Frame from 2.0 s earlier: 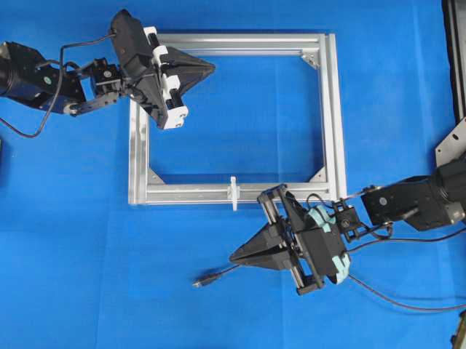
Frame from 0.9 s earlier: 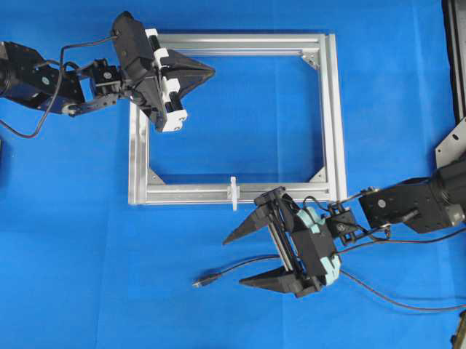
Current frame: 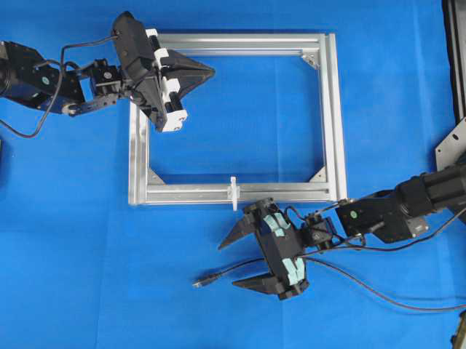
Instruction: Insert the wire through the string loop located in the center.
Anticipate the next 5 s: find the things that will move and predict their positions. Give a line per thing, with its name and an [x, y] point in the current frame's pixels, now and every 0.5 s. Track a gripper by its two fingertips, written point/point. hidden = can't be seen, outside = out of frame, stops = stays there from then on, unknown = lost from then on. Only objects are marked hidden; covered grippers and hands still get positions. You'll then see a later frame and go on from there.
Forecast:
black wire with USB plug: [331, 272] [331, 269] [331, 267] [331, 264] [331, 262] [332, 260] [333, 258] [333, 258] [335, 257] [349, 249] [366, 235]
robot's right gripper: [233, 290]/[219, 248] [233, 286]/[222, 249] [228, 268]/[228, 266] [229, 267]/[229, 266] [232, 263]/[232, 262] [235, 262]/[234, 260] [235, 262]/[234, 261] [235, 262]/[234, 261] [235, 262]/[234, 261] [264, 253]/[264, 251] [297, 243]/[296, 241]

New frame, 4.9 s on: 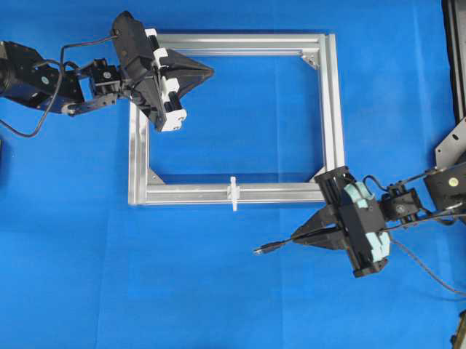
black wire with USB plug: [366, 238] [364, 221] [360, 202] [360, 198] [360, 198] [360, 198] [360, 198] [360, 198] [357, 199] [344, 205] [331, 210]
robot's right gripper: [296, 243]/[295, 242] [289, 219]/[289, 218] [281, 188]/[281, 187] [280, 187]/[280, 186] [280, 187]/[280, 186] [280, 187]/[279, 186] [279, 187]/[279, 186] [279, 187]/[279, 186] [279, 187]/[279, 186] [258, 192]/[258, 191] [232, 196]/[232, 195]

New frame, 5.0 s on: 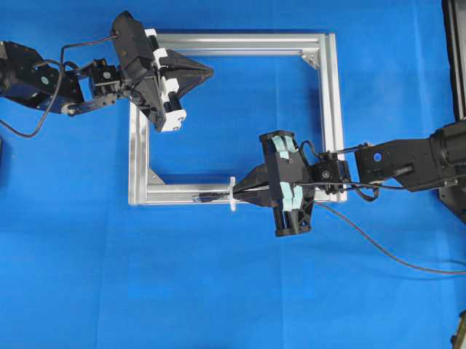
robot's left gripper: [209, 75]/[210, 78] [211, 96]/[212, 99] [214, 166]/[214, 169] [211, 191]/[211, 195] [212, 175]/[209, 223] [211, 176]/[208, 224] [210, 178]/[208, 225] [210, 178]/[208, 225] [210, 179]/[208, 225] [207, 201]/[206, 208] [207, 201]/[206, 208]

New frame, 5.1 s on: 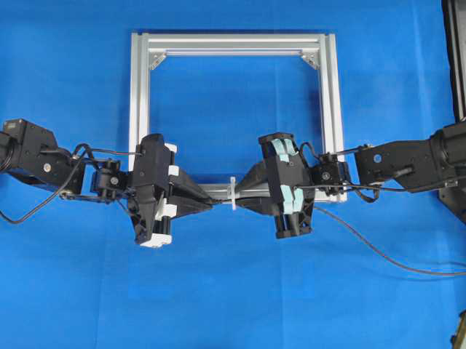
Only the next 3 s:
black wire with USB plug: [330, 215] [330, 217] [307, 228] [286, 231] [278, 229] [286, 233] [290, 235]
robot's left gripper: [206, 201]/[205, 209] [205, 202]/[205, 209] [168, 199]/[167, 207] [117, 199]/[116, 206] [104, 197]/[103, 204] [107, 196]/[105, 206] [109, 178]/[103, 219]
robot's right gripper: [232, 203]/[231, 191] [236, 221]/[232, 174] stops

